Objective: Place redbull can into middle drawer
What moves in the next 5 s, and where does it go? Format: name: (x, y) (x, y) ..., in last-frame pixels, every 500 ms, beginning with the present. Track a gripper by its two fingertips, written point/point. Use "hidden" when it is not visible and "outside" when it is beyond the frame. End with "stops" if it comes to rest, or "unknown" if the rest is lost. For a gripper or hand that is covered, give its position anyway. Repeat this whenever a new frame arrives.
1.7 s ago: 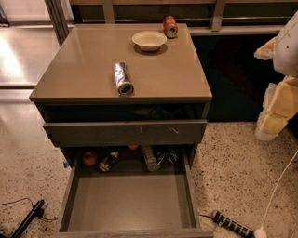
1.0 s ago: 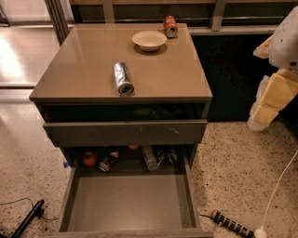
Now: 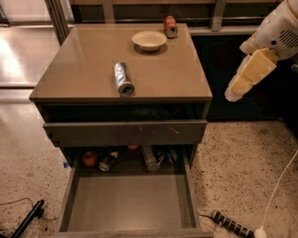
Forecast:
robot gripper: (230, 98)/(241, 47) (224, 100)/(240, 47) (219, 102)/(240, 47) (214, 103)/(239, 47) (201, 111)/(223, 53) (180, 124)/(195, 62) (169, 126)/(183, 64) (161, 122)/(171, 60) (144, 116)/(146, 51) (131, 109)/(129, 42) (124, 101)/(125, 36)

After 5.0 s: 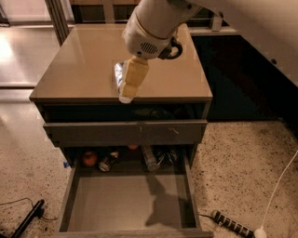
robot gripper: (124, 101)/(125, 36) (121, 98)/(120, 37) (117, 95)/(116, 38) (115, 96)/(112, 41) (115, 106)/(109, 50) (117, 100)/(112, 46) (119, 92)/(115, 41) (121, 88)/(117, 39) (127, 93)/(124, 45) (127, 94)/(124, 46) (125, 96)/(122, 49)

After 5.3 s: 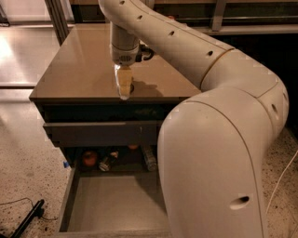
silver and blue Red Bull can: (124, 79) (123, 77) (122, 76) (129, 68) (142, 70) (141, 70) (140, 70) (138, 70) stops
robot gripper: (124, 98)/(122, 50) (123, 95)/(122, 54) (122, 92)/(122, 59) (122, 83)/(122, 69) (122, 80)/(122, 75) (122, 81)/(122, 74) (122, 83)/(122, 71) (123, 91)/(122, 59) (126, 98)/(122, 50) (135, 91)/(131, 43) (149, 85)/(136, 39)

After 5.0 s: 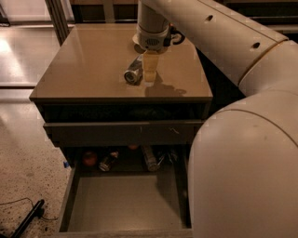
robot gripper: (149, 85)/(136, 39) (149, 85)/(135, 39) (148, 86)/(135, 39) (146, 86)/(135, 39) (140, 85)/(132, 40) (135, 84)/(131, 41) (136, 83)/(135, 42) (138, 84)/(136, 43) (138, 86)/(135, 45) stops

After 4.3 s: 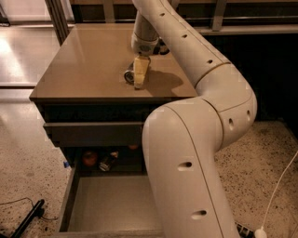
robot gripper: (138, 87)/(135, 46) (138, 88)/(135, 47) (139, 88)/(136, 48) (139, 88)/(136, 49) (138, 87)/(136, 50) (138, 87)/(136, 51) (138, 87)/(136, 51) (138, 87)/(136, 51) (139, 89)/(136, 49) (140, 87)/(139, 49) (146, 82)/(149, 48)

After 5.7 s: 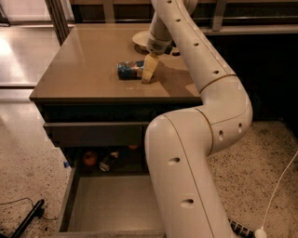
silver and blue Red Bull can: (136, 70) (136, 69) (135, 66) (135, 66) (135, 65) (137, 60) (142, 48) (151, 33) (168, 20) (168, 16) (168, 22)
robot gripper: (145, 82)/(149, 49) (145, 79)/(148, 53) (145, 75)/(147, 59) (145, 75)/(147, 60) (145, 74)/(147, 60) (147, 70)/(149, 56) (153, 59)/(155, 45) (162, 46)/(164, 32) (178, 35)/(180, 21) (179, 32)/(181, 18) (180, 37)/(182, 23)

